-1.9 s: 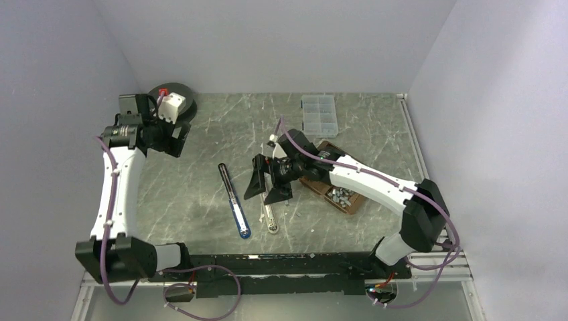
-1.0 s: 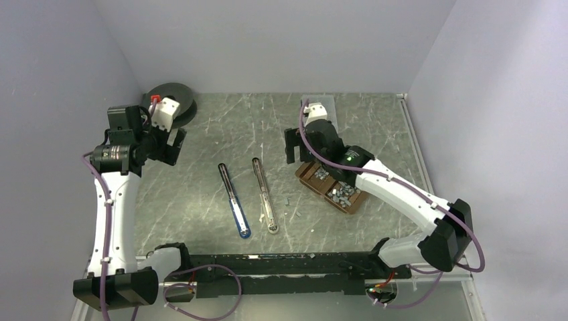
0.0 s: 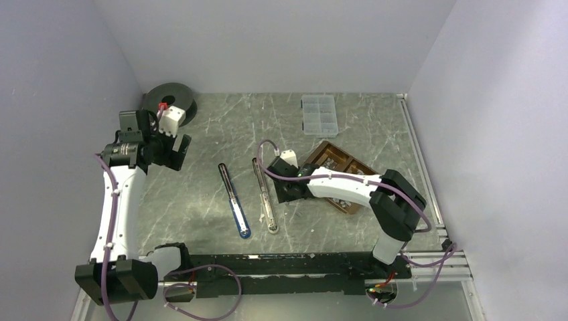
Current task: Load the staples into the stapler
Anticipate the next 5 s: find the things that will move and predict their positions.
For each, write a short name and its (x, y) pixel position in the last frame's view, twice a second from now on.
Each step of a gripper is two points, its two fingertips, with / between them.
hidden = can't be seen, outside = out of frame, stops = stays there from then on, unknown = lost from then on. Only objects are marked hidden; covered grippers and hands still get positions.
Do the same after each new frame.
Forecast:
robot's left gripper: (155, 148)/(182, 159) (160, 148)/(185, 159) (159, 147)/(185, 157) (159, 148)/(185, 158) (165, 152)/(190, 161) (175, 166)/(198, 173) stops
robot's right gripper: (284, 197)/(295, 194) (283, 201)/(293, 199) (282, 198)/(287, 197) (284, 198)/(287, 197) (278, 193)/(280, 192) (247, 200)/(250, 199) (236, 202)/(239, 201) (238, 209)/(241, 208) stops

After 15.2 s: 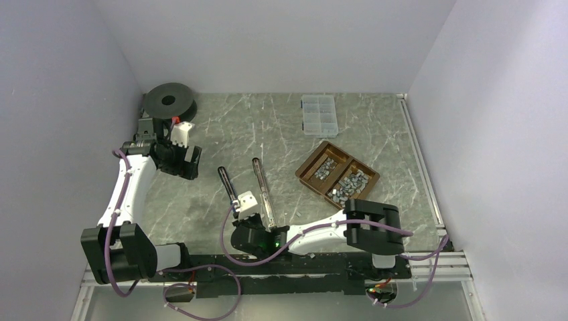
robot's right gripper: (239, 217)/(241, 216) (240, 218)/(243, 217) (241, 218)/(243, 217) (241, 218)/(243, 217) (241, 218)/(243, 217) (240, 221)/(246, 218) (239, 208)/(243, 206) (252, 226)/(256, 224) (251, 221)/(257, 217) (245, 222)/(251, 218) (245, 221)/(249, 218)

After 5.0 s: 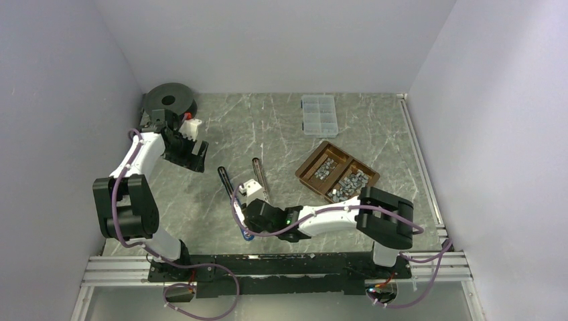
robot's left gripper: (184, 162)/(204, 170) (184, 162)/(204, 170) (184, 164)/(203, 173) (185, 159)/(203, 171) (195, 162)/(206, 179) (207, 173)/(205, 196) (214, 167)/(208, 189) (215, 165)/(208, 187) (215, 173)/(211, 182) (219, 163)/(214, 170) (232, 165)/(228, 172)
robot's right gripper: (245, 221)/(249, 218) (244, 219)/(246, 217) (240, 217)/(252, 208) (239, 235)/(254, 224) (247, 228)/(251, 225) (248, 227)/(251, 225) (249, 227)/(252, 224) (249, 227)/(252, 224) (249, 226)/(253, 224) (248, 222)/(251, 220) (238, 207)/(241, 206)

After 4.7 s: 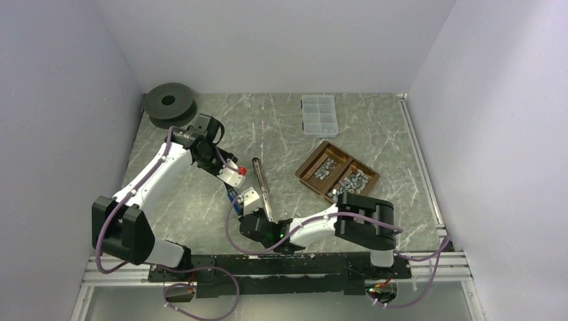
robot's left gripper: (224, 161)/(220, 169) (236, 176)/(233, 182) (237, 176)/(232, 190) (226, 173)/(222, 189) (227, 163)/(223, 183) (239, 152)/(232, 174) (251, 150)/(240, 171) (259, 160)/(246, 176) (256, 161)/(250, 168) (254, 149)/(248, 155) (263, 156)/(259, 162)
robot's right gripper: (244, 217)/(248, 215) (235, 204)/(239, 202) (236, 205)/(239, 204) (231, 208)/(246, 200) (248, 211)/(269, 204) (261, 221)/(280, 215) (270, 222)/(278, 220) (271, 221)/(276, 220) (271, 220)/(275, 219) (268, 212)/(272, 211) (261, 194)/(265, 193)

